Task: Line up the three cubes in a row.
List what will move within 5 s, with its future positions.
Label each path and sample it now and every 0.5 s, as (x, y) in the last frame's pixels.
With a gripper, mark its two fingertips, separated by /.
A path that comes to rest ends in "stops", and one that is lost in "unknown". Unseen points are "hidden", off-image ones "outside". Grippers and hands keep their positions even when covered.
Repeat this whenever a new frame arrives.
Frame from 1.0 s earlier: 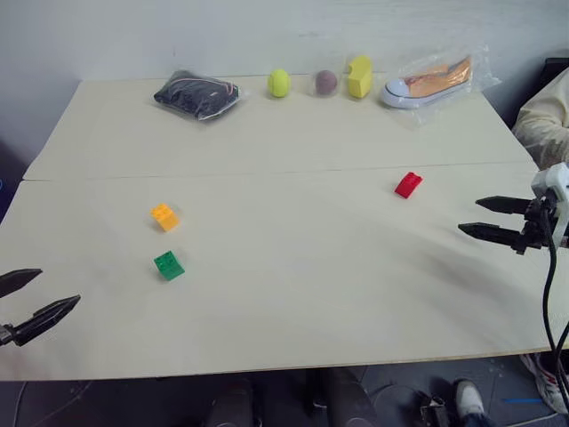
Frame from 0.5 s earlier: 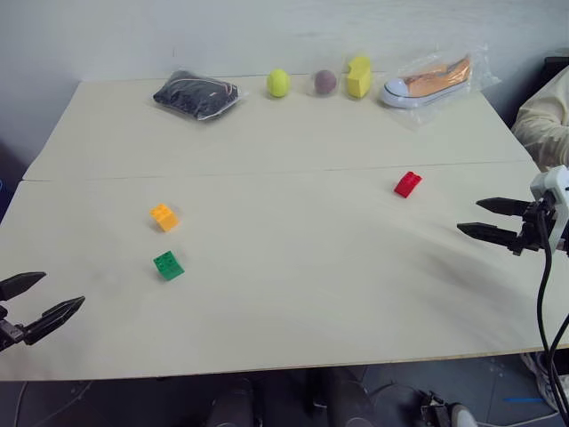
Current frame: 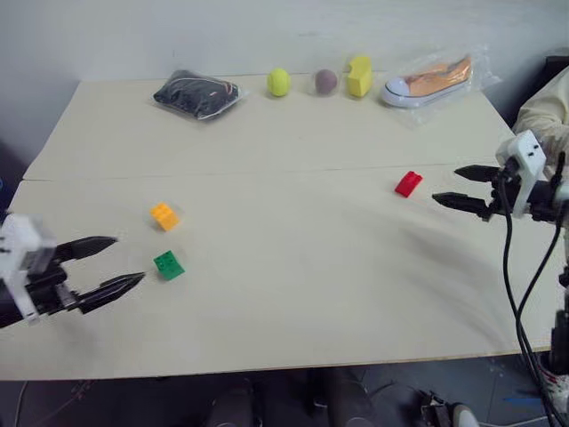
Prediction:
red toy block: (408, 185) (405, 183) (405, 184) (399, 195) (369, 240) (344, 281) (342, 283) (347, 284) (345, 283) (340, 283) (348, 284)
green toy block: (169, 266) (169, 266) (169, 266) (170, 265) (174, 262) hidden (172, 263) (178, 260) (175, 262) (170, 265) (232, 271)
orange toy block: (164, 217) (164, 217) (164, 217) (166, 216) (171, 213) hidden (170, 215) (175, 213) (172, 214) (164, 216) (176, 213)
left gripper: (117, 239)/(145, 274) (227, 215)/(236, 271) (230, 212)/(243, 268) (232, 210)/(245, 268) (249, 226)/(254, 287) (263, 248)/(262, 308) (240, 236)/(246, 290) (93, 277)/(130, 302) (117, 262)/(146, 282) (172, 253)/(187, 270) (238, 260)/(245, 283)
right gripper: (453, 171)/(432, 196) (416, 168)/(392, 189) (413, 174)/(390, 193) (404, 183)/(393, 196) (369, 225)/(368, 245) (338, 262)/(342, 288) (334, 247)/(342, 289) (330, 222)/(340, 268) (329, 221)/(338, 270) (331, 229)/(338, 279) (357, 254)/(365, 302)

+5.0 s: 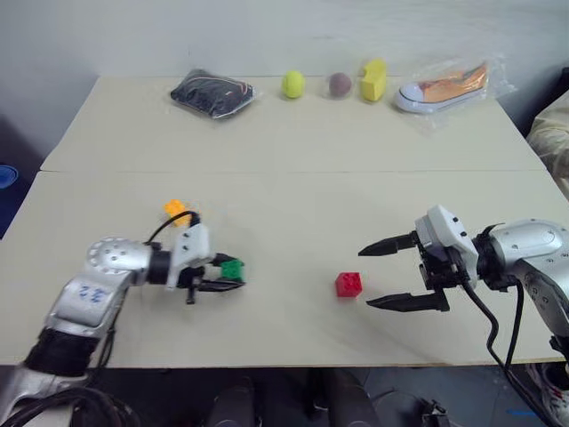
green toy block: (232, 271) (284, 291) (283, 282) stops
orange toy block: (176, 213) (174, 213) (178, 211) (180, 211) (172, 213) (177, 212) (172, 212) (176, 222) (193, 257) (203, 266) (213, 276)
left gripper: (238, 260)/(245, 283) (296, 284)/(295, 305) (294, 276)/(294, 296) (290, 262)/(290, 297) (150, 265)/(176, 294) (136, 212)/(164, 237) (166, 200)/(187, 220) (180, 211)/(193, 230) (185, 243)/(189, 270) (174, 248)/(175, 283) (163, 253)/(160, 295)
right gripper: (357, 254)/(365, 302) (369, 262)/(372, 310) (368, 259)/(369, 305) (365, 255)/(365, 302) (344, 228)/(349, 277) (338, 225)/(343, 273) (338, 229)/(342, 278) (341, 232)/(344, 282) (361, 249)/(366, 298) (382, 256)/(386, 302) (403, 262)/(406, 307)

